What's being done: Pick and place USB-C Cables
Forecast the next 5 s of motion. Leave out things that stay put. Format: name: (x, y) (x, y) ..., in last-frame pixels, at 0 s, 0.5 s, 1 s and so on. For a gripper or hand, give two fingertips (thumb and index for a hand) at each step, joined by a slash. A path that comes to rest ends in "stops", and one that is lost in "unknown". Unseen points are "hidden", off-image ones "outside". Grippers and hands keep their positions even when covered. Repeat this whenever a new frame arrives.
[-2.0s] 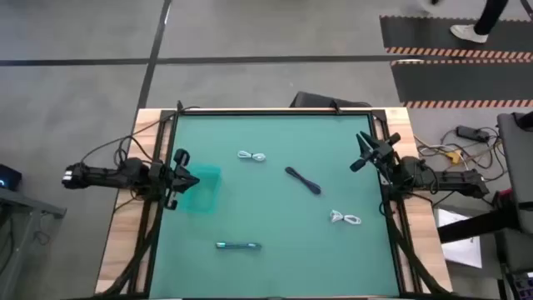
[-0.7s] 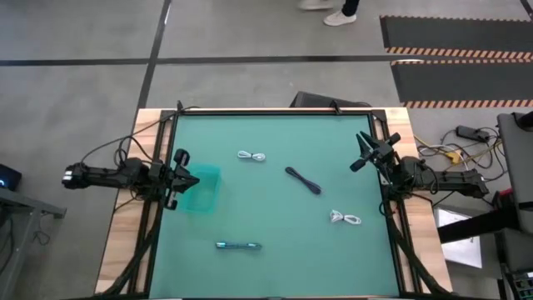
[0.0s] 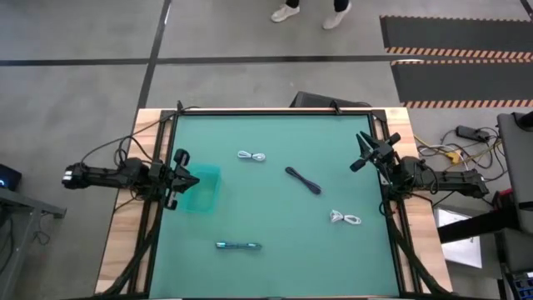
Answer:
robot's left gripper: (202, 182)/(202, 182) (202, 182)/(202, 182) (202, 182)/(202, 182) (201, 180)/(201, 180) (207, 164)/(207, 164) (215, 159)/(215, 159) (214, 155)/(214, 155) stops
robot's right gripper: (354, 136)/(356, 134) (354, 136)/(356, 134) (352, 138)/(354, 136) (350, 140)/(351, 138) (346, 142)/(347, 140) (337, 142)/(338, 140) (325, 147)/(326, 145) (319, 175)/(320, 172) (328, 200)/(328, 198) (348, 220)/(349, 217) (347, 223)/(349, 215)

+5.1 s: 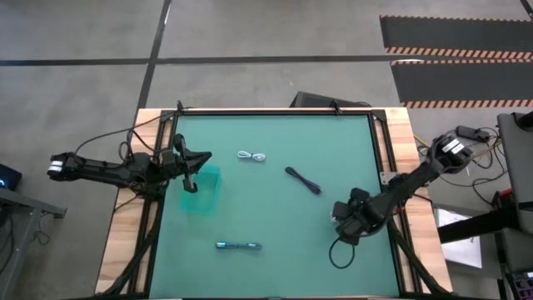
white coiled cable: (346, 217) hidden hidden (340, 216) (301, 197) (279, 186) (264, 179) (259, 176) stops
human hand on the left: outside outside outside outside outside outside outside (26, 178)/(19, 191) (81, 101)/(71, 111) (127, 62)/(122, 71) (156, 17)/(161, 26)
robot's left gripper: (214, 154)/(214, 154) (214, 155)/(214, 155) (215, 155)/(215, 155) (215, 155)/(215, 155) (218, 156)/(218, 156) (227, 164)/(227, 164) (235, 169)/(235, 170) (251, 174)/(250, 184) (256, 176)/(256, 185) (256, 179)/(256, 183) (256, 181)/(256, 182)
robot's right gripper: (345, 224)/(348, 214) (341, 224)/(343, 216) (340, 220)/(341, 217) (338, 217)/(338, 216) (298, 199)/(298, 198) (272, 183)/(272, 181) (256, 181)/(256, 179) (252, 178)/(252, 177) stops

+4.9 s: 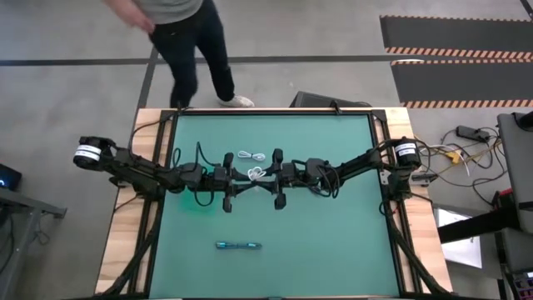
white coiled cable: (257, 175) (257, 176) (254, 176) (252, 176) (226, 174) (199, 184) (195, 189) (196, 189) stops
human hand on the left: (151, 22)/(152, 32) (171, 3)/(185, 10) stops
robot's left gripper: (256, 180)/(256, 183) (256, 181)/(256, 182) (256, 181)/(256, 182) (254, 179)/(254, 180) (223, 178)/(223, 178) (197, 184)/(197, 185) (193, 187)/(193, 187) (194, 185)/(195, 185) (195, 187)/(196, 187) stops
robot's right gripper: (252, 181)/(252, 175) (253, 183)/(253, 171) (264, 183)/(263, 170) (279, 180)/(279, 167) (283, 180)/(282, 167) stops

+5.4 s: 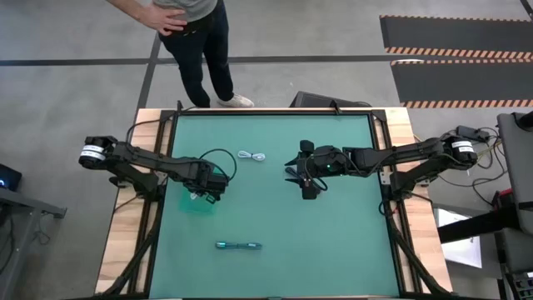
black coiled cable: (303, 180) (303, 180) (303, 180) (303, 180) (303, 180) (303, 180) (303, 180) (303, 180) (300, 178) (288, 175) (277, 172)
robot's left gripper: (199, 186)/(200, 187) (199, 186)/(202, 188) (206, 183)/(209, 186) (236, 172)/(237, 176) (243, 170)/(244, 175) (243, 170)/(244, 175) (243, 170)/(244, 175) (245, 169)/(246, 174) stops
robot's right gripper: (285, 178)/(285, 166) (285, 178)/(285, 166) (285, 179)/(285, 166) (288, 181)/(291, 170) (299, 183)/(304, 174) (302, 182)/(307, 174) (302, 185)/(307, 176) (302, 184)/(305, 179) (303, 180)/(303, 180) (290, 175)/(290, 175) (277, 173)/(277, 173)

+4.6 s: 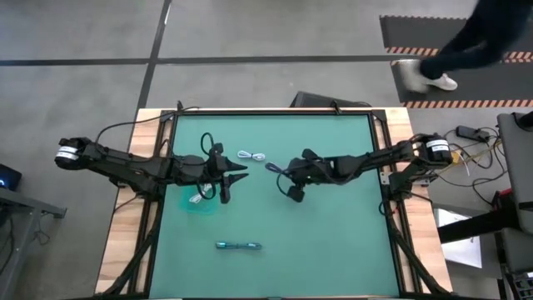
black coiled cable: (284, 174) (275, 172) (272, 172) (272, 174) (272, 174) (272, 175) (272, 175) (272, 176) (272, 176) (264, 175) (240, 175)
robot's left gripper: (247, 168)/(248, 173) (247, 168)/(248, 172) (251, 169)/(252, 173) (264, 172)/(265, 177) (267, 174)/(268, 179) (268, 170)/(269, 180) (275, 172)/(275, 183) (277, 174)/(278, 178) (277, 176)/(278, 177) (274, 175)/(274, 176) (252, 170)/(252, 171)
robot's right gripper: (286, 175)/(286, 175) (275, 171)/(275, 171) (272, 172)/(272, 172) (273, 175)/(273, 175) (272, 175)/(272, 175) (273, 176)/(273, 176) (273, 176)/(273, 176) (273, 177)/(273, 177) (273, 178)/(273, 175) (276, 182)/(276, 170) (291, 179)/(291, 168)

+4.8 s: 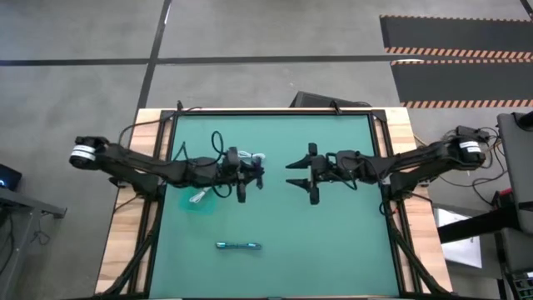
black coiled cable: (257, 172) (215, 178) (191, 188) (194, 183) (195, 185) (196, 186) (197, 186) (197, 187) stops
robot's left gripper: (263, 169)/(263, 170) (219, 173)/(220, 174) (196, 182)/(196, 183) (199, 180)/(200, 181) (201, 180)/(202, 181) (202, 183)/(203, 184) (201, 183)/(202, 184) (202, 184)/(203, 184) (204, 186)/(204, 186) stops
robot's right gripper: (286, 179)/(286, 168) (296, 177)/(296, 168) (297, 177)/(297, 170) stops

